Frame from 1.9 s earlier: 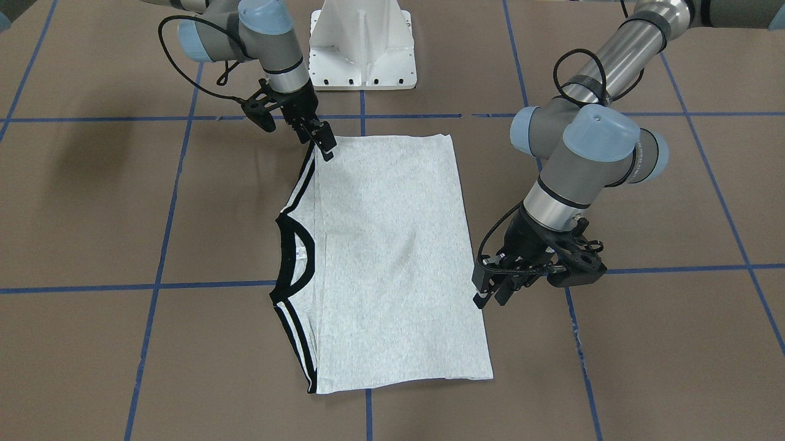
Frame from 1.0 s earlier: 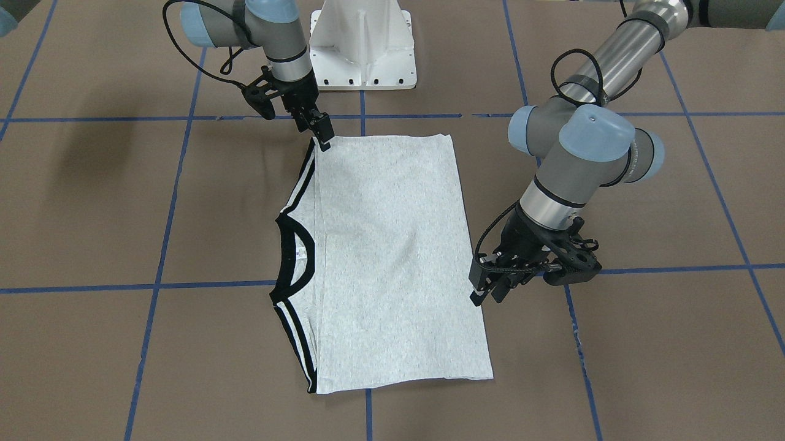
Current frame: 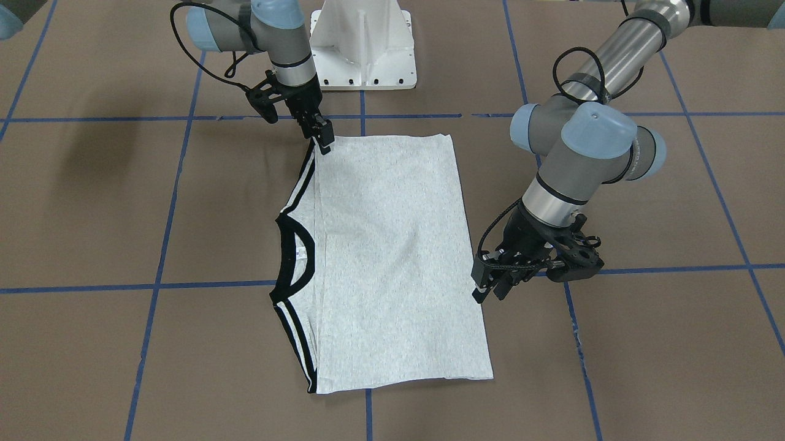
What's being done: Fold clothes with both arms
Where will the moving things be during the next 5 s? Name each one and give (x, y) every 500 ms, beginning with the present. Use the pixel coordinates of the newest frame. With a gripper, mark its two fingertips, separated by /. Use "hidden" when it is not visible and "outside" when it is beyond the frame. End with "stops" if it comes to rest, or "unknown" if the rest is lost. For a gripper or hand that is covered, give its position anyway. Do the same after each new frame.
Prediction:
grey T-shirt with black trim: (383, 265) (382, 263) (382, 262) (381, 261) (381, 260) (381, 259) (381, 259) (380, 255) (378, 246) (375, 236) (370, 229)
robot's left gripper: (496, 299)/(476, 302) (497, 296)/(478, 298) (459, 235)/(442, 238) (448, 147)/(433, 151) (450, 130)/(437, 134) (445, 133)/(431, 138) (444, 137)/(432, 142) (442, 139)/(432, 143) (436, 137)/(435, 137) (427, 115)/(427, 115) (420, 93)/(420, 93)
robot's right gripper: (326, 154)/(310, 139) (321, 149)/(319, 148) (318, 143)/(317, 142) (315, 142)/(313, 141) (314, 141)/(313, 140) (315, 139)/(313, 138) (314, 139)/(313, 138) (315, 139)/(313, 138) (314, 139)/(313, 138) (306, 118)/(305, 117) (302, 88)/(301, 87)

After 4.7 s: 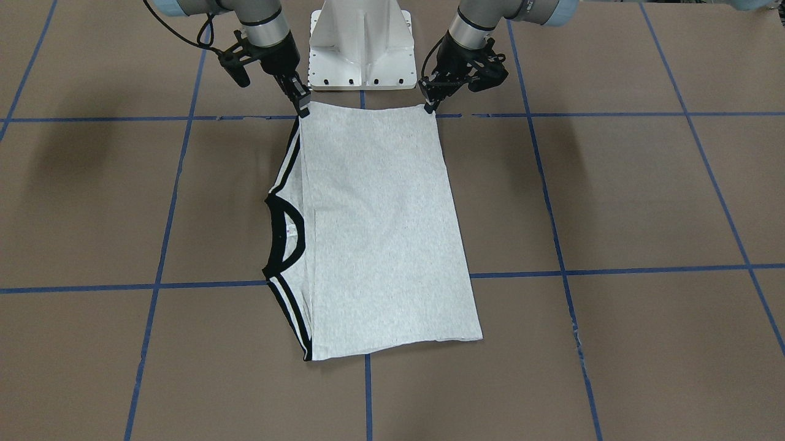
grey T-shirt with black trim: (374, 233) (367, 227) (360, 222) (359, 236) (360, 248) (360, 255) stops
robot's left gripper: (424, 108)/(424, 108) (419, 83)/(419, 83) (417, 110)/(416, 110) (431, 183)/(430, 183) (441, 240)/(440, 240) (450, 270)/(447, 271) (487, 315)/(470, 318) (508, 328)/(490, 331) (508, 298)/(490, 298) (531, 273)/(514, 272) (536, 271)/(518, 271)
robot's right gripper: (303, 102)/(302, 100) (296, 91)/(295, 90) (282, 131)/(281, 129) (283, 189)/(282, 187) (297, 243)/(296, 241) (302, 283)/(301, 281) (280, 334)/(261, 308) (254, 354)/(226, 321) (288, 321)/(258, 292) (311, 314)/(288, 283) (321, 309)/(299, 278)

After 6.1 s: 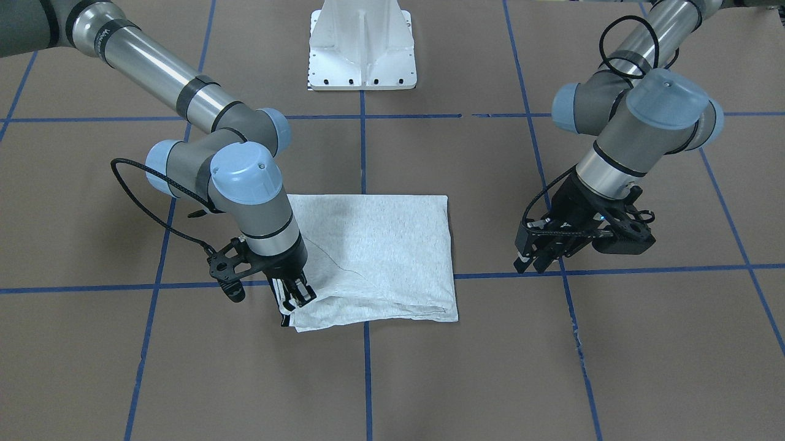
grey T-shirt with black trim: (361, 260) (356, 265) (351, 269) (346, 274) stops
robot's left gripper: (536, 272)/(518, 271) (536, 271)/(518, 271) (539, 272)/(521, 271) (566, 268)/(547, 266) (681, 252)/(659, 245) outside/(776, 229) outside outside outside stops
robot's right gripper: (305, 303)/(304, 301) (296, 321)/(294, 318) (256, 344)/(241, 322) (162, 330)/(136, 299) (40, 273)/(3, 257) outside outside outside outside outside outside

